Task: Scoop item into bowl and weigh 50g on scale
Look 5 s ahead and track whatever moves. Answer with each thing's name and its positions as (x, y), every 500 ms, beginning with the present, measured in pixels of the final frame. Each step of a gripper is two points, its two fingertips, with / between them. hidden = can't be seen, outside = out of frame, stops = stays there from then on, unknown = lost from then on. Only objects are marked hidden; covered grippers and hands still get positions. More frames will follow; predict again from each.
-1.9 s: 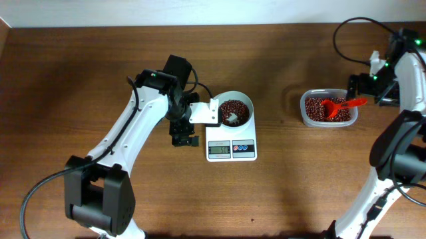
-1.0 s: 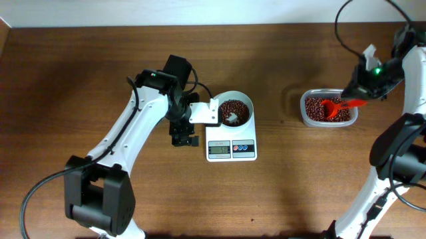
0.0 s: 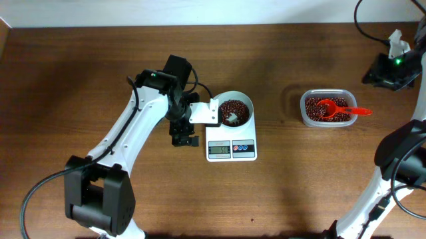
robot's right gripper: (362, 80)/(374, 84) (324, 79)/(345, 82) (284, 95)/(307, 86) (282, 96)/(304, 86) (283, 96)/(306, 86) (329, 99)/(372, 71) (340, 159)/(397, 124) (304, 169)/(350, 146) (298, 158)/(341, 138) (289, 155)/(328, 138) (279, 164)/(308, 142)

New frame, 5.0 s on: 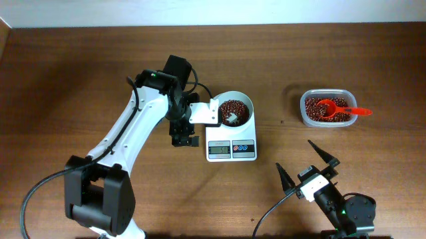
robot's left gripper: (197, 116)/(197, 146) (197, 116)/(197, 146) (197, 116)/(197, 146) (183, 105)/(186, 146) (137, 166)/(155, 201) (118, 135)/(162, 149) (126, 145)/(161, 146) (132, 145)/(166, 148) stops
robot's right gripper: (279, 164)/(308, 142) (279, 164)/(308, 142) (279, 164)/(308, 142) (279, 164)/(308, 142) (279, 164)/(308, 142) (279, 164)/(308, 142) (279, 164)/(308, 142) (279, 164)/(308, 142) (279, 164)/(308, 142) (316, 143)/(351, 146) (315, 143)/(350, 147)

